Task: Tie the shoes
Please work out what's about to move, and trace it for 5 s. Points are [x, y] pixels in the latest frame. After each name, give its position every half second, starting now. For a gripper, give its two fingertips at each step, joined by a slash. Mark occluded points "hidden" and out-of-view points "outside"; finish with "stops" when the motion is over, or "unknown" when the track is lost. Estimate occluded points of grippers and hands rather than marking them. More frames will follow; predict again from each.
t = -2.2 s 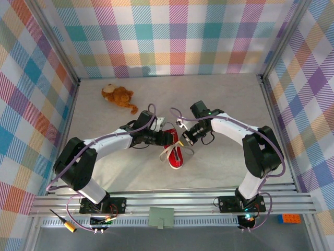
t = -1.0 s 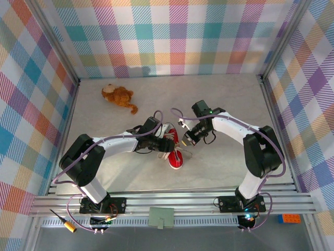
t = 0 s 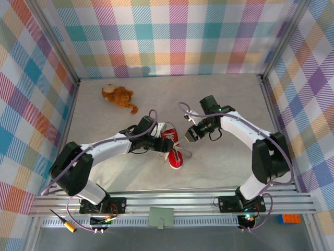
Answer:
robot's left gripper: [161, 145]/[172, 147] [152, 152]/[160, 155] [159, 158]/[165, 161] [160, 158]/[166, 160] [164, 160]/[169, 162] [169, 161]/[169, 161] [164, 162]/[164, 162] [160, 163]/[162, 164] [153, 145]/[160, 149] [159, 147]/[163, 154] [165, 146]/[169, 151]
robot's right gripper: [187, 138]/[191, 134] [182, 141]/[186, 136] [172, 148]/[176, 143] [171, 147]/[174, 143] [172, 146]/[174, 144] [172, 146]/[174, 144] [174, 145]/[176, 143] [173, 146]/[177, 142] [185, 146]/[189, 138] [191, 160]/[194, 151] [191, 154]/[192, 151]

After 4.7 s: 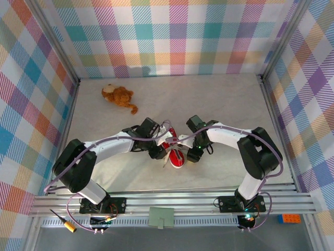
robot's left gripper: [161, 148]/[165, 154] [168, 147]/[170, 151] [163, 148]/[163, 148] [165, 146]/[165, 146] [165, 145]/[165, 145] [163, 142]/[163, 142] [162, 143]/[162, 143] [160, 146]/[160, 146] [158, 142]/[161, 145] [138, 109]/[151, 123] [113, 119]/[132, 127]
robot's right gripper: [190, 159]/[193, 151] [191, 153]/[191, 153] [194, 149]/[194, 149] [187, 152]/[190, 146] [181, 154]/[184, 146] [175, 151]/[177, 145] [179, 149]/[179, 149] [180, 148]/[180, 148] [179, 150]/[183, 143] [191, 132]/[204, 118] [211, 137]/[229, 130]

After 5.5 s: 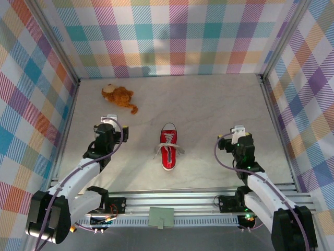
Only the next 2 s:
robot's left gripper: [103, 126]/[123, 127] [102, 130]/[120, 129] [111, 127]/[128, 128] [111, 123]/[128, 124] [111, 124]/[128, 124]
robot's right gripper: [222, 135]/[241, 133] [220, 131]/[237, 128] [215, 125]/[231, 120] [218, 122]/[235, 121] [219, 122]/[236, 121]

